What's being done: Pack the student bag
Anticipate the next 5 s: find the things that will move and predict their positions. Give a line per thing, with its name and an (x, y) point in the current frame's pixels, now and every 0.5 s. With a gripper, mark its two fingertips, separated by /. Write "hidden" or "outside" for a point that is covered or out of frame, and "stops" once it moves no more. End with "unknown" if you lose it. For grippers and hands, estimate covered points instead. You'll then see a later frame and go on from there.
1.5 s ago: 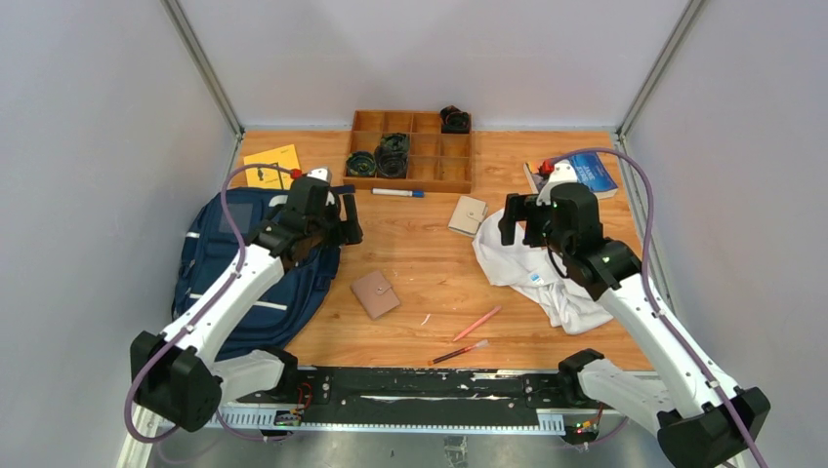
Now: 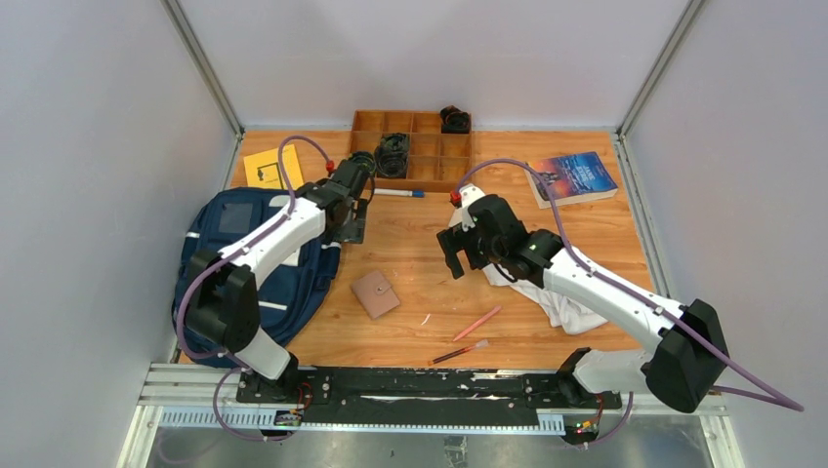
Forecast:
navy blue backpack: (254, 274) (253, 274) (252, 274) (249, 270) (252, 249) (278, 226) (257, 233) (234, 241) (255, 264) (266, 271) (269, 271)
robot's left gripper: (316, 236)/(350, 240) (309, 272)/(336, 276) (304, 277)/(337, 282) (309, 277)/(320, 278) (277, 230)/(280, 230) (241, 194)/(244, 194) (220, 192)/(223, 192) (225, 189)/(228, 190) (290, 222)/(293, 223) (291, 223)/(330, 234) (289, 184)/(328, 182)

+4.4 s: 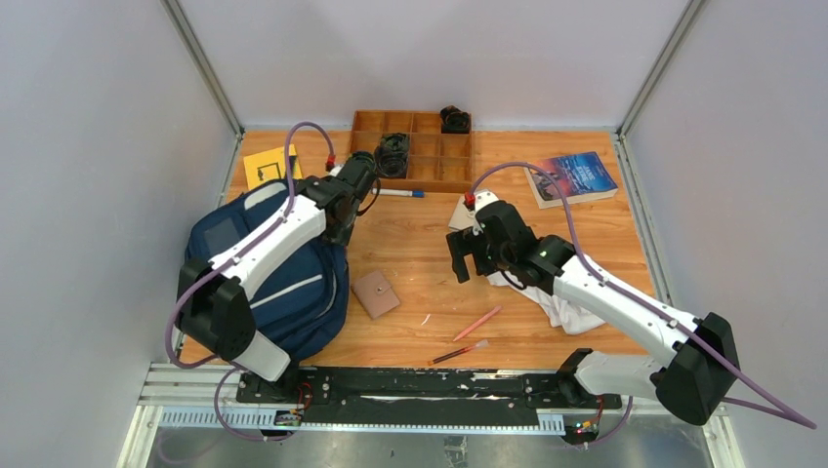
yellow book: (273, 172) (273, 172) (273, 172) (273, 172) (286, 171) (303, 170) (317, 169) (325, 170) stops
robot's left gripper: (289, 226)/(326, 237) (289, 192)/(330, 192) (271, 159)/(304, 150) (241, 166)/(271, 152) (245, 187)/(274, 173) (269, 184)/(294, 173) (288, 181)/(311, 171) (299, 178)/(305, 174) (300, 160)/(300, 160) (285, 165)/(303, 156) (290, 177)/(309, 166)
robot's right gripper: (454, 266)/(488, 252) (455, 267)/(489, 253) (453, 269)/(487, 255) (428, 243)/(460, 227) (435, 237)/(466, 224) (433, 238)/(464, 225) (418, 181)/(445, 178) (388, 190)/(415, 186) (392, 193)/(419, 189) (358, 191)/(379, 193) (344, 186)/(366, 195)

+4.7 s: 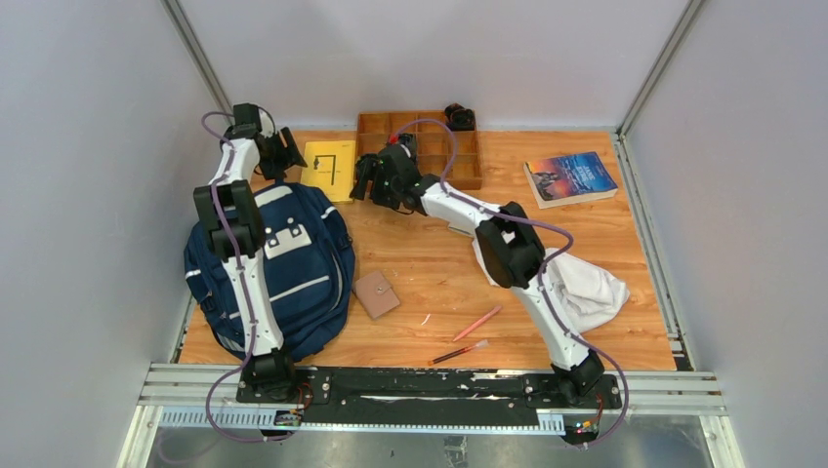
robot's left gripper: (287, 174)/(306, 164) (292, 176)/(310, 166) (301, 173)/(312, 166) (300, 167)/(302, 166) (299, 161)/(299, 161) (308, 146)/(308, 146) (307, 152)/(311, 148) (292, 175)/(306, 165) (274, 158)/(291, 148) (268, 161)/(286, 150) (270, 174)/(288, 164)
robot's right gripper: (349, 193)/(372, 199) (340, 185)/(361, 195) (326, 188)/(345, 199) (332, 191)/(342, 198) (338, 195)/(340, 196) (325, 181)/(335, 188) (325, 184)/(339, 193) (325, 197)/(336, 203) (327, 220)/(348, 223) (328, 246)/(347, 246) (329, 251)/(331, 251)

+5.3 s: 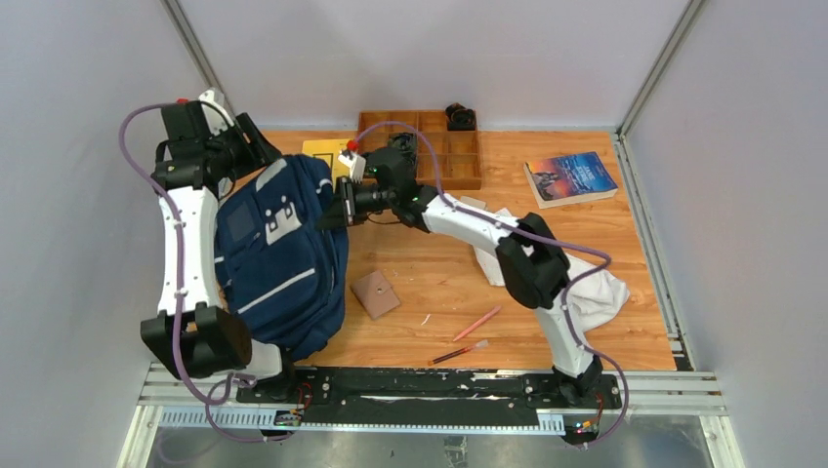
navy blue backpack: (278, 256) (330, 250) (381, 243) (409, 244) stops
yellow book: (325, 169) (325, 169) (325, 169) (325, 169) (325, 169) (325, 169) (325, 171) (325, 182) (325, 198) stops
robot's left gripper: (260, 164)/(280, 154) (241, 142)/(264, 133) (257, 172)/(280, 161) (273, 195)/(299, 183) (285, 185)/(306, 175) (296, 141)/(320, 132) (311, 137)/(331, 124) (301, 156)/(323, 146) (290, 151)/(317, 144) (333, 154)/(357, 146) (331, 158)/(356, 150)
robot's right gripper: (315, 226)/(317, 226) (362, 173)/(363, 173) (438, 198)/(438, 200) (488, 214)/(517, 221) (487, 212)/(518, 216) (480, 223)/(509, 227) (474, 234)/(502, 238) (469, 231)/(495, 236) (468, 223)/(495, 228) (465, 230)/(491, 233) (464, 232)/(490, 235)

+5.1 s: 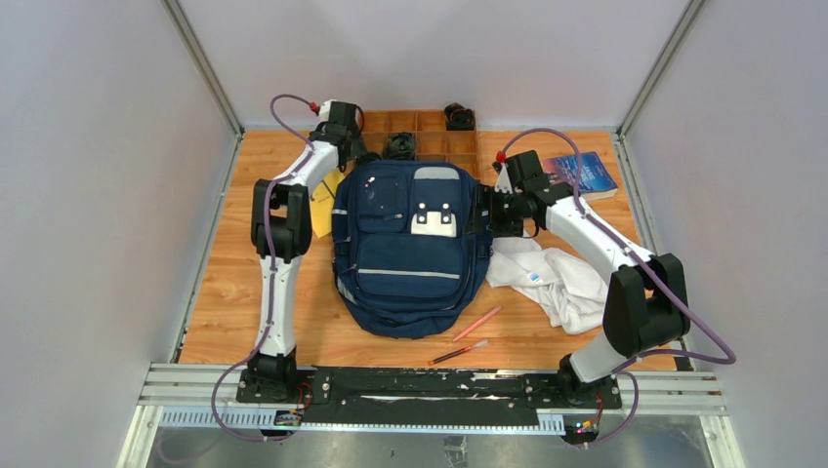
yellow book: (326, 199) (320, 203) (320, 203) (320, 203) (320, 203) (319, 205) (302, 224) (292, 233) stops
robot's left gripper: (331, 160)/(355, 151) (326, 171)/(350, 161) (328, 157)/(355, 147) (316, 172)/(343, 162) (317, 175)/(343, 167) (312, 183)/(338, 176) (289, 209)/(315, 200) (266, 225)/(296, 213) (247, 269)/(274, 248) (235, 272)/(261, 249) (248, 270)/(271, 247)
robot's right gripper: (463, 232)/(490, 235) (460, 235)/(486, 237) (457, 237)/(483, 238) (455, 239)/(481, 240) (454, 240)/(480, 241) (449, 239)/(475, 240) (447, 242)/(473, 241) (423, 240)/(447, 236) (305, 257)/(325, 245) (294, 251)/(315, 240) (304, 246)/(327, 235)

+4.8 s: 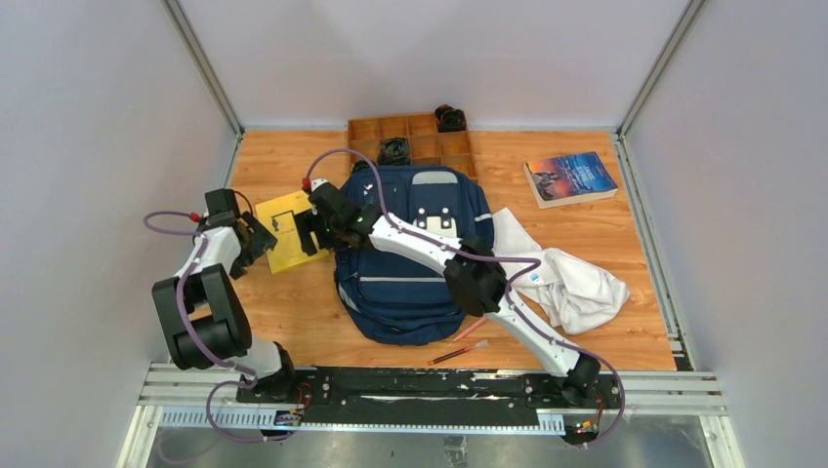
yellow book: (292, 233) (291, 231) (285, 230) (282, 229) (286, 216) (292, 209) (301, 211) (304, 215) (293, 213) (290, 197) (314, 177)
robot's left gripper: (246, 272)/(269, 250) (247, 258)/(269, 236) (259, 247)/(277, 228) (257, 244)/(274, 226) (258, 222)/(270, 209) (266, 209)/(275, 200) (283, 214)/(292, 205) (295, 223)/(298, 220) (287, 230)/(289, 228) (280, 214)/(283, 213) (305, 198)/(306, 197)
robot's right gripper: (303, 246)/(326, 236) (303, 245)/(327, 235) (290, 245)/(314, 238) (289, 238)/(309, 238) (291, 236)/(312, 238) (292, 235)/(313, 238) (297, 238)/(317, 242) (300, 237)/(318, 242) (300, 234)/(317, 240) (294, 217)/(312, 218) (353, 203)/(370, 204)

